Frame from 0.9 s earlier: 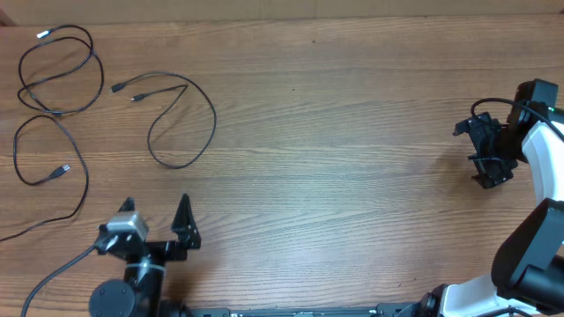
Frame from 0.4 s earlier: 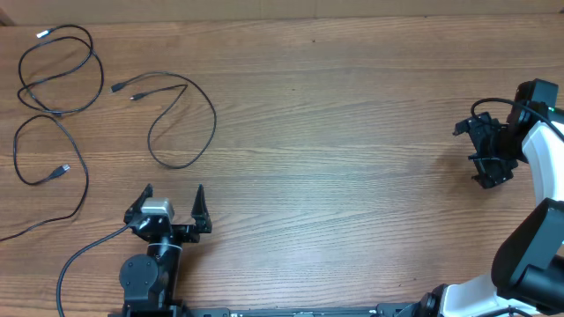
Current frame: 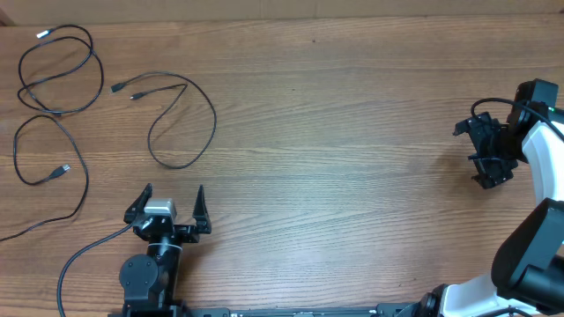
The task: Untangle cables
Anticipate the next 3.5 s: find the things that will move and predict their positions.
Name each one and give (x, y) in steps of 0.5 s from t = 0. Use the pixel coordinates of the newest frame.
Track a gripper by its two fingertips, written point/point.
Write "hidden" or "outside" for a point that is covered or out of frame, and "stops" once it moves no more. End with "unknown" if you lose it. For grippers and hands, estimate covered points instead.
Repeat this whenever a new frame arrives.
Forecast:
robot's right gripper: (457, 137)/(475, 176) (457, 137)/(475, 176) (457, 97)/(485, 137) (461, 150)/(492, 166) (422, 169)/(452, 179) (409, 174)/(453, 177) stops

